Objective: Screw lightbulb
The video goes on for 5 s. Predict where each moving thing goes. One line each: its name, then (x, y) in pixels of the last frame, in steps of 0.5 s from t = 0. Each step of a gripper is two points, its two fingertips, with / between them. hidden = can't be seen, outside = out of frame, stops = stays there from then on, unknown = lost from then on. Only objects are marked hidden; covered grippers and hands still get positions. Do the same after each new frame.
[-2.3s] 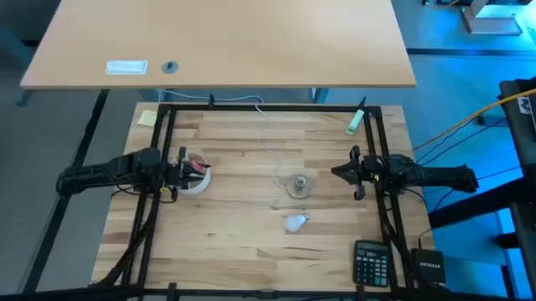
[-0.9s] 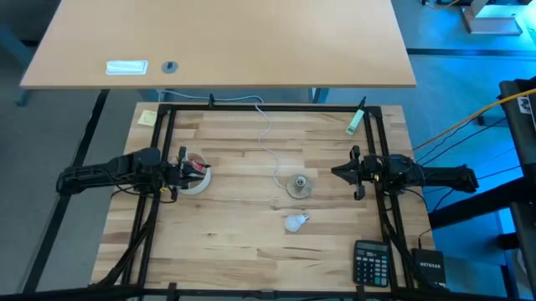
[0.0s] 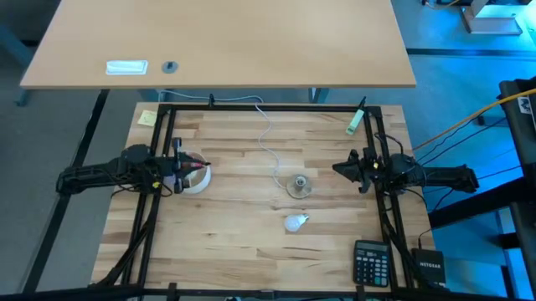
white light bulb: (295, 222) (295, 222) (295, 222) (295, 222) (295, 222) (295, 222) (295, 222) (293, 223) (291, 220) (289, 216) (286, 206)
robot's left gripper: (205, 164)/(205, 167) (191, 147)/(190, 150) (215, 163)/(214, 166) (240, 184)/(237, 195) (271, 216)/(269, 230) (281, 226)/(281, 239) (279, 226)/(279, 239) (278, 226)/(278, 239) (277, 213)/(276, 227) (282, 192)/(283, 210) (283, 186)/(282, 207)
robot's right gripper: (332, 168)/(332, 167) (334, 158)/(334, 157) (340, 164)/(338, 161) (340, 196)/(330, 186) (328, 230)/(323, 217) (318, 225)/(315, 208) (305, 224)/(303, 210) (303, 221)/(302, 215) (298, 221)/(297, 215) (296, 216)/(296, 210) (292, 201)/(292, 196)

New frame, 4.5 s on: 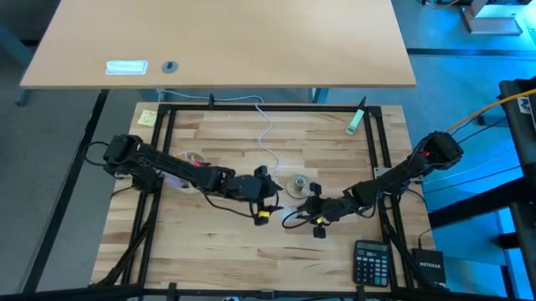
white light bulb: (289, 216) (286, 206) (283, 198) (283, 198) (282, 198) (281, 197) stops
robot's right gripper: (296, 216)/(296, 210) (292, 201)/(292, 196) (291, 202)/(291, 196) (290, 202)/(290, 196) (289, 201)/(289, 194) (289, 200)/(289, 193) (289, 200)/(289, 194) (289, 198)/(289, 192) (289, 197)/(290, 191) (289, 198)/(289, 190) (313, 194)/(315, 178)

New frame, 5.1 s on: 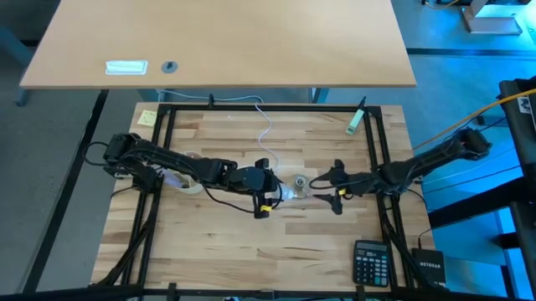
round lamp socket with white cord: (299, 186) (299, 186) (298, 186) (298, 187) (294, 190) (287, 194) (282, 197) (282, 201) (281, 204) stops
robot's left gripper: (282, 185)/(283, 200) (279, 181)/(280, 196) (278, 180)/(279, 195) (275, 181)/(277, 195) (273, 176)/(275, 191) (270, 178)/(272, 191) (273, 177)/(274, 191) (274, 184)/(274, 197) (273, 187)/(274, 200) (273, 188)/(274, 201) (274, 184)/(274, 197)
robot's right gripper: (313, 196)/(315, 180) (310, 191)/(312, 177) (296, 194)/(298, 179) (292, 192)/(293, 181) (288, 193)/(288, 184) (285, 197)/(285, 188) (283, 199)/(282, 189) (283, 206)/(282, 197) (280, 208)/(279, 199) (279, 208)/(279, 191) (296, 197)/(294, 179)

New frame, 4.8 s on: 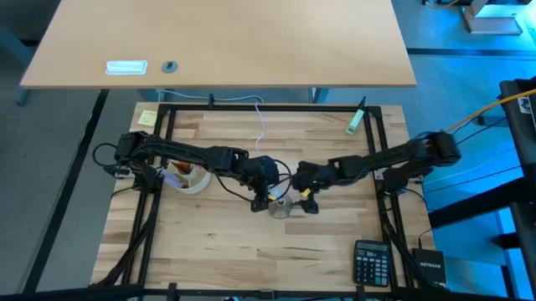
white light bulb: (276, 191) (281, 190) (285, 189) (285, 188) (286, 187) (286, 186) (286, 186) (282, 198) (281, 200) (279, 198) (277, 195)
robot's left gripper: (273, 186)/(273, 199) (277, 182)/(278, 196) (285, 181)/(286, 195) (286, 178)/(288, 192) (287, 178)/(289, 192) (289, 177)/(291, 191) (291, 176)/(292, 191) (282, 184)/(284, 199) (285, 190)/(288, 204) (281, 191)/(283, 204) (279, 189)/(282, 202)
robot's right gripper: (293, 204)/(291, 185) (307, 187)/(306, 170) (303, 190)/(302, 180) (299, 187)/(299, 186) (295, 189)/(295, 189) (292, 190)/(292, 190) (288, 190)/(288, 190) (307, 191)/(307, 191) (302, 189)/(302, 187) (288, 207)/(287, 193) (278, 211)/(276, 196)

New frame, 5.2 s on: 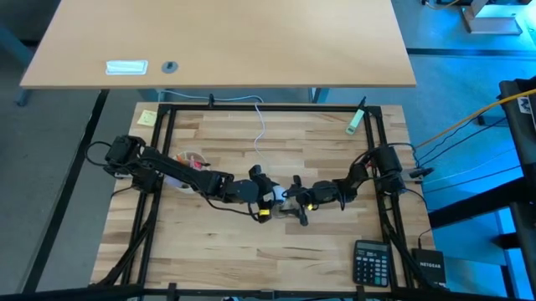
white light bulb: (277, 195) (278, 196) (279, 197) (280, 197) (283, 199) (292, 205) (298, 211) (296, 217) (294, 218) (295, 206) (292, 197)
round lamp socket with white cord: (280, 206) (280, 206) (279, 206) (280, 205) (283, 209) (292, 219) (300, 229) (301, 236) (300, 239) (297, 226) (295, 219)
robot's left gripper: (279, 188)/(283, 201) (280, 189)/(283, 201) (280, 190)/(283, 203) (280, 190)/(283, 203) (281, 192)/(283, 205) (296, 199)/(295, 214) (304, 211)/(297, 226) (302, 210)/(294, 224) (303, 204)/(293, 222) (303, 188)/(296, 209) (301, 174)/(300, 195)
robot's right gripper: (279, 210)/(277, 198) (278, 208)/(277, 198) (277, 208)/(276, 198) (273, 211)/(272, 200) (277, 211)/(276, 202) (289, 221)/(284, 212) (301, 238)/(293, 229) (303, 244)/(294, 237) (299, 244)/(291, 237) (295, 233)/(289, 224) (290, 223)/(286, 213)

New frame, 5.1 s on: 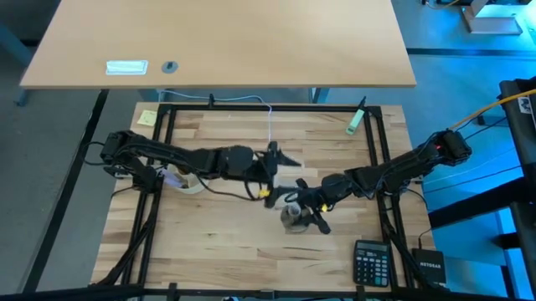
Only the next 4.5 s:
white light bulb: (291, 196) (293, 140) (324, 133) (324, 141) (299, 145) (296, 123) (306, 115) stops
round lamp socket with white cord: (295, 218) (296, 209) stops
robot's left gripper: (300, 170)/(300, 191) (286, 168)/(288, 188) (272, 167)/(276, 185) (273, 170)/(277, 186) (273, 164)/(277, 180) (272, 156)/(277, 172) stops
robot's right gripper: (290, 222)/(286, 212) (291, 214)/(289, 204) (293, 209)/(292, 198) (288, 214)/(287, 199) (312, 182)/(315, 165) (309, 144)/(316, 131) (308, 126)/(318, 117) (306, 126)/(314, 118) (308, 124)/(312, 120) (306, 129)/(311, 124)

